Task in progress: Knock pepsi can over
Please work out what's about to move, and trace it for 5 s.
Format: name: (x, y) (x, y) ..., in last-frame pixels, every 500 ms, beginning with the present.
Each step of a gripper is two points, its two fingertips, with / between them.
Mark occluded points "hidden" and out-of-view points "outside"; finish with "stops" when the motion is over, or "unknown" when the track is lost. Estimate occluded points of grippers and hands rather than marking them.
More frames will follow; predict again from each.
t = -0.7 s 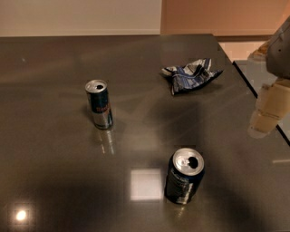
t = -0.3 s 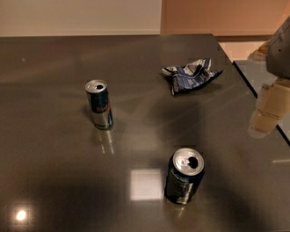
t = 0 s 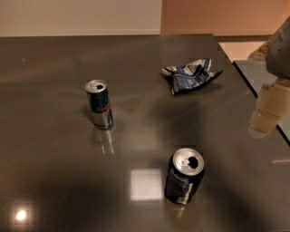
dark blue Pepsi can: (184, 176) (184, 176) (184, 176) (184, 176) (184, 176) (184, 176) (183, 174) (181, 171) (183, 158) (188, 139) (199, 126)
robot gripper: (248, 58)/(256, 134) (240, 69)/(255, 151) (227, 84)/(250, 172) (212, 99)/(239, 191) (196, 108)/(220, 199) (186, 115)/(209, 206) (180, 127)/(197, 200) (176, 140)/(186, 189) (178, 132)/(183, 173) (184, 113)/(187, 152) (193, 102)/(197, 139)

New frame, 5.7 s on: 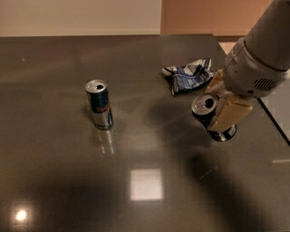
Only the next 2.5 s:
dark blue Pepsi can: (214, 117) (216, 121) (217, 126) (216, 130) (214, 134) (211, 137)
robot gripper: (205, 94)/(210, 129) (206, 97)/(212, 132) (207, 101)/(216, 137) (210, 108)/(216, 142) (211, 109)/(218, 153) (211, 105)/(222, 165)

